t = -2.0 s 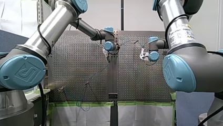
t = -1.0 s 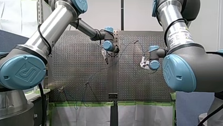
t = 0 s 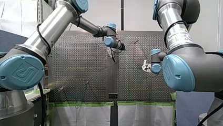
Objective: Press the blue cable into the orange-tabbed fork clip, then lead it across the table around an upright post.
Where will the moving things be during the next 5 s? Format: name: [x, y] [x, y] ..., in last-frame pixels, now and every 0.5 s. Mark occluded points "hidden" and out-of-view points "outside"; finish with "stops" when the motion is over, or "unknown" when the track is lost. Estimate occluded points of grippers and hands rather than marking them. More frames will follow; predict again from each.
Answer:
blue cable: [102, 73] [102, 73] [103, 73] [103, 73] [105, 72] [106, 72] [107, 71] [109, 71] [110, 70] stops
robot's left gripper: [123, 47] [123, 56] [121, 54] [122, 54] [120, 53] stops
robot's right gripper: [154, 69] [153, 70] [153, 71] [156, 78] [158, 83] [159, 85] [160, 91] [161, 95] [162, 99] [161, 102] [162, 102]

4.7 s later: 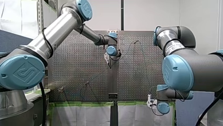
blue cable: [111, 70] [111, 70] [113, 70] [115, 70] [113, 77] [107, 102] [105, 105] stops
robot's left gripper: [119, 54] [119, 54] [119, 54] [120, 54] [119, 54] [119, 54] [120, 54] [120, 54] [123, 46] [129, 31] [131, 33]
robot's right gripper: [160, 102] [164, 101] [174, 104] [172, 111] [170, 104] [167, 98] [167, 99] stops

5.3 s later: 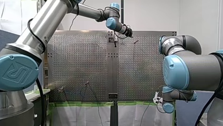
blue cable: [104, 105] [104, 105] [103, 105] [103, 105] [103, 105] [105, 104] [108, 102] [109, 99] [109, 96] [109, 93] [109, 90]
robot's left gripper: [132, 34] [130, 35] [126, 37] [123, 37] [124, 37] [124, 40] [122, 47] [121, 51] [122, 50] [125, 49] [125, 49]
robot's right gripper: [165, 99] [165, 99] [164, 99] [164, 99] [163, 99] [158, 90] [156, 79] [154, 73] [151, 66] [149, 59] [151, 54]

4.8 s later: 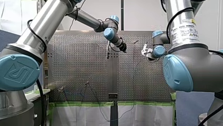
blue cable: [109, 92] [110, 87] [110, 83] [110, 82] [109, 81] [109, 81] [108, 81] stops
robot's left gripper: [125, 49] [127, 49] [129, 42] [131, 33] [132, 31] [130, 34] [134, 39] [132, 40] [133, 42] [133, 43] [131, 39]
robot's right gripper: [151, 57] [151, 47] [151, 34] [149, 33] [147, 31] [146, 30] [144, 31] [142, 30] stops

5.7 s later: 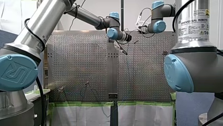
blue cable: [107, 81] [106, 80] [106, 78] [106, 76] [107, 72] stops
robot's left gripper: [130, 38] [127, 38] [127, 35] [127, 33] [127, 35] [128, 40] [128, 43] [129, 50] stops
robot's right gripper: [141, 30] [143, 30] [147, 28] [151, 30] [153, 34] [155, 39] [155, 46] [155, 52] [155, 63] [156, 70] [158, 75]

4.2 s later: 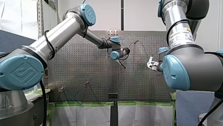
blue cable: [107, 72] [107, 72] [108, 72] [109, 72] [110, 72] [112, 72] [113, 72] [114, 72] stops
robot's left gripper: [128, 50] [128, 50] [128, 52] [125, 56] [124, 56] [124, 57] [124, 57] [124, 57] [124, 57] [125, 60] [124, 62]
robot's right gripper: [156, 68] [157, 73] [159, 77] [161, 80] [163, 88] [163, 98] [163, 103] [163, 105] stops

